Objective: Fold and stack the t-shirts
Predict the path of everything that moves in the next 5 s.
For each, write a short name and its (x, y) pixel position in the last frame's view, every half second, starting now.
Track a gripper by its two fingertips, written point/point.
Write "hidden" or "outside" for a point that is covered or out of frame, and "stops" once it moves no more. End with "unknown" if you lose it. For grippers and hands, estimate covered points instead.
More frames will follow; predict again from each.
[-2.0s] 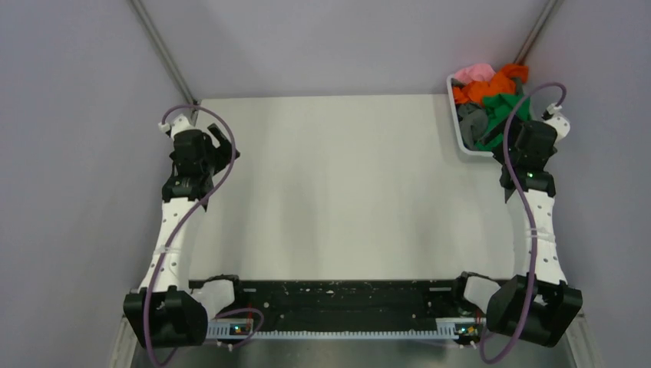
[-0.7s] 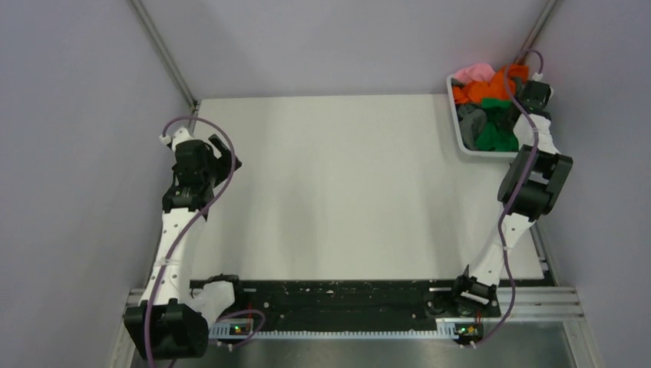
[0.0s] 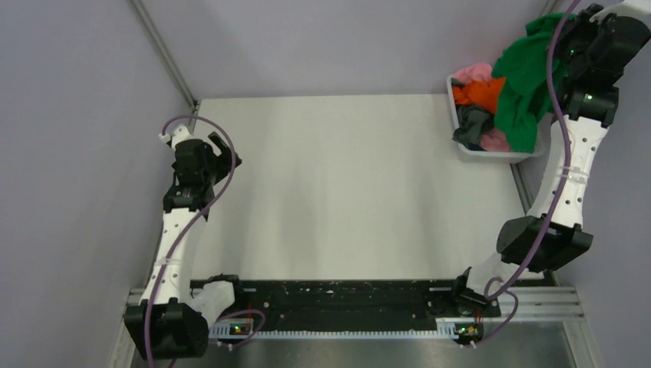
green t-shirt: (528, 78) (446, 53) (337, 122) (347, 162) (347, 163) (347, 163) (345, 162) (335, 153) (317, 144) (307, 149) (323, 173)
robot's left gripper: (211, 172)/(235, 154) (211, 169)/(234, 151) (208, 175)/(231, 156) (249, 181)/(271, 166) (291, 184)/(310, 174) (306, 177)/(313, 174) (307, 177)/(307, 177) (283, 113)/(283, 113) (183, 65)/(183, 65) (135, 24)/(135, 24) (233, 63)/(245, 57)
robot's right gripper: (557, 24)/(557, 24) outside (368, 72)/(371, 71) (403, 151)/(431, 151) (336, 176)/(358, 163) (339, 183)/(356, 176) (371, 173)/(372, 173) (397, 121)/(398, 121) (452, 52)/(452, 52) (474, 60)/(475, 60) (427, 152)/(431, 152)

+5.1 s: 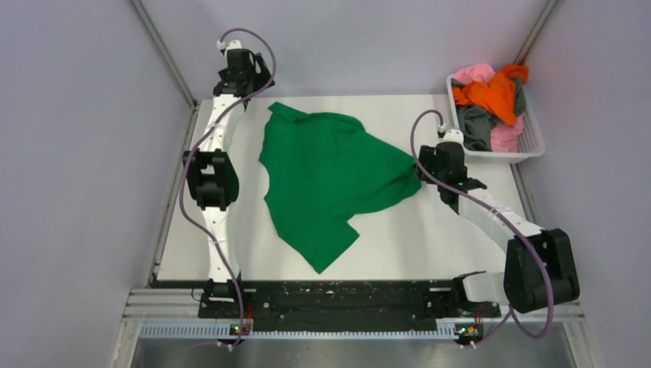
green t-shirt: (328, 179) (332, 177) (334, 177) (337, 177) (337, 175) (337, 173) (337, 174) (337, 174) (339, 164) (331, 141) (302, 163)
robot's left gripper: (245, 90)/(268, 79) (259, 110)/(284, 100) (311, 217)/(335, 220) (318, 257)/(338, 263) (321, 262)/(321, 262) (269, 209)/(269, 209) (270, 223)/(270, 223) (271, 220)/(271, 220) (266, 199)/(266, 199) (207, 96)/(207, 96) (116, 82)/(116, 82)
robot's right gripper: (420, 167)/(439, 169) (429, 149)/(458, 160) (415, 132)/(442, 140) (417, 132)/(446, 139) (428, 129)/(458, 139) (430, 179)/(457, 192) (428, 215)/(448, 227) (426, 210)/(443, 219) (431, 208)/(432, 208) (459, 109)/(460, 109) (516, 95)/(516, 95)

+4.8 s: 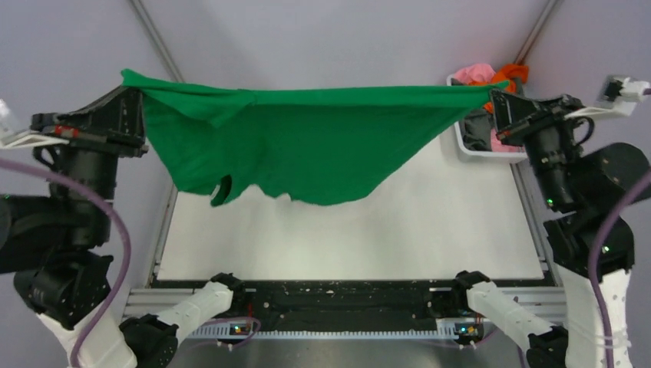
green t-shirt: (297, 137) (314, 200) (334, 222) (341, 225) (342, 220) (344, 216) (344, 215) (344, 213) (343, 208) stops
robot's left gripper: (137, 77)/(137, 77) (141, 85)/(141, 85) (264, 117)/(264, 117) (273, 137)/(273, 137) (269, 115)/(293, 110) (281, 144)/(303, 135) (296, 154)/(305, 149) (302, 143)/(302, 143) (309, 118)/(315, 114) (296, 118)/(317, 107) (292, 145)/(313, 134)
robot's right gripper: (496, 87)/(496, 87) (509, 115)/(509, 115) (439, 160)/(439, 160) (428, 155)/(428, 155) (417, 121)/(436, 132) (393, 142)/(417, 150) (389, 160)/(413, 168) (391, 163)/(415, 171) (394, 164)/(418, 172) (389, 147)/(413, 154) (378, 131)/(400, 139)

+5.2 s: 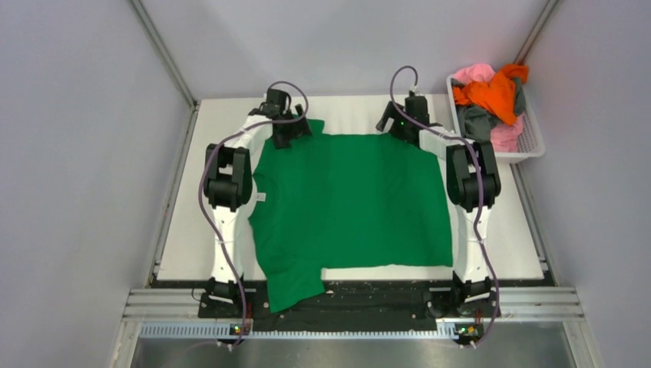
green t-shirt: (345, 203) (339, 182) (337, 174) (337, 174) (337, 174) (337, 174) (337, 173) (339, 169) (339, 160) (341, 152) (341, 150)
robot's left gripper: (290, 146)/(311, 135) (283, 124)/(301, 111) (274, 116)/(292, 102) (268, 198)/(293, 188) (266, 275)/(285, 266) (277, 268)/(279, 267) (282, 254)/(282, 254) (287, 233)/(287, 233) (283, 190)/(283, 190) (278, 151)/(278, 151) (278, 137)/(278, 137)
robot's right gripper: (378, 128)/(399, 136) (372, 109)/(392, 118) (377, 116)/(400, 124) (403, 152)/(428, 163) (408, 174)/(433, 187) (415, 190)/(440, 204) (423, 224)/(437, 235) (430, 223)/(430, 223) (426, 194)/(427, 195) (428, 171)/(429, 171) (424, 165)/(425, 165)

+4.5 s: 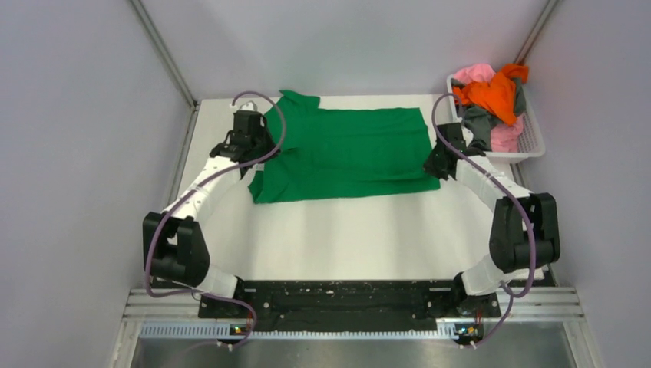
green t-shirt: (341, 152) (341, 150) (342, 148) (342, 148) (342, 158) (343, 183) (343, 199) stops
robot's left gripper: (278, 150)/(278, 150) (279, 137)/(279, 137) (277, 128)/(279, 127) (268, 131)/(291, 124) (281, 166)/(301, 155) (273, 212)/(294, 197) (266, 161)/(291, 147) (262, 137)/(282, 128) (276, 140)/(281, 136) (283, 136)/(283, 136) (283, 133)/(283, 133)
robot's right gripper: (428, 171)/(428, 171) (424, 165)/(425, 165) (426, 159)/(430, 162) (412, 155)/(434, 166) (383, 164)/(408, 170) (386, 205)/(412, 211) (393, 176)/(420, 184) (409, 161)/(435, 171) (414, 160)/(440, 170) (414, 142)/(439, 151) (409, 141)/(425, 146)

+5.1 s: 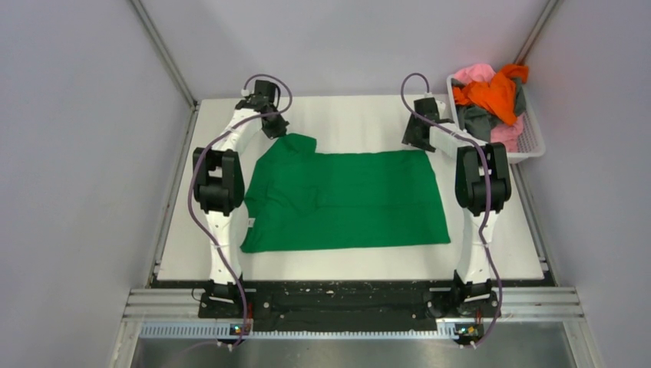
green t-shirt: (343, 199) (343, 199) (343, 199) (343, 200) (346, 204) (347, 210) (346, 215) (346, 215) (346, 215) (346, 215) (346, 206)
robot's left gripper: (284, 134)/(284, 134) (285, 137)/(285, 137) (285, 140)/(285, 140) (284, 146)/(284, 146) (279, 172)/(279, 172) (268, 191)/(268, 191) (268, 224)/(278, 220) (274, 211)/(301, 202) (299, 211)/(325, 206) (304, 225)/(331, 223) (292, 196)/(313, 180)
robot's right gripper: (409, 143)/(425, 148) (412, 148)/(425, 151) (415, 151)/(423, 152) (418, 155)/(418, 155) (420, 159)/(420, 159) (427, 166)/(428, 166) (425, 184)/(435, 186) (436, 176)/(465, 188) (423, 182)/(450, 192) (410, 181)/(437, 188) (373, 192)/(398, 191)

